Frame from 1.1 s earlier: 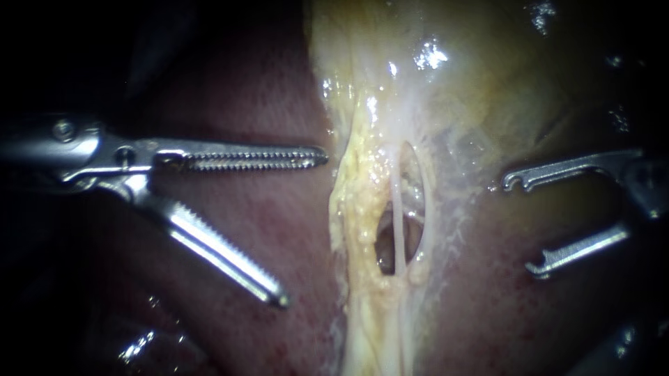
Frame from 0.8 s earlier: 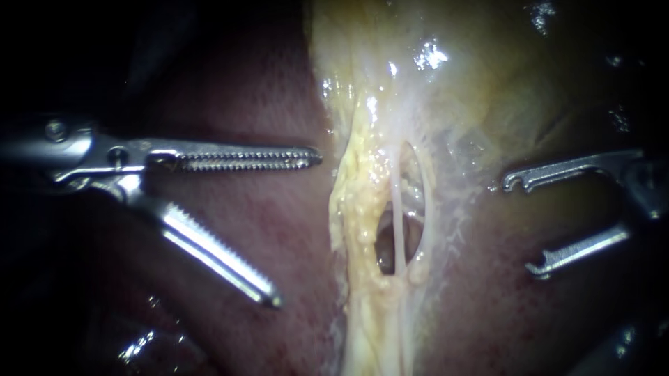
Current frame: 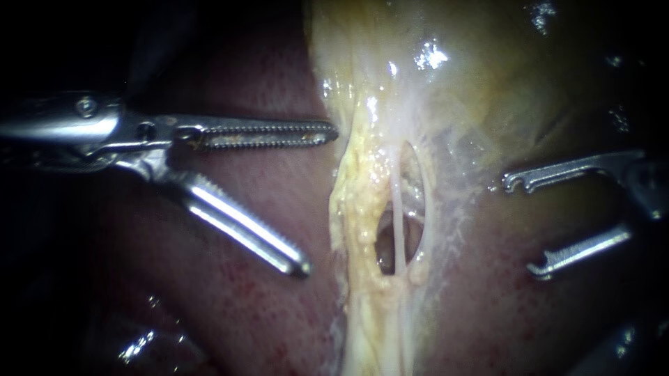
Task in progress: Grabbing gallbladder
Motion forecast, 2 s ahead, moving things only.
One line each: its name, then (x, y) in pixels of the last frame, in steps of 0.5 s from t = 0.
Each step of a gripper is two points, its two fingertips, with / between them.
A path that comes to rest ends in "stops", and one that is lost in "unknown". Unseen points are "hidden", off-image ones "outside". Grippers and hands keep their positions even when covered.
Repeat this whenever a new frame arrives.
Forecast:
left gripper: (338, 132)/(308, 272) (355, 143)/(344, 256) (373, 164)/(373, 216) (374, 176)/(368, 187) (371, 176)/(366, 189)

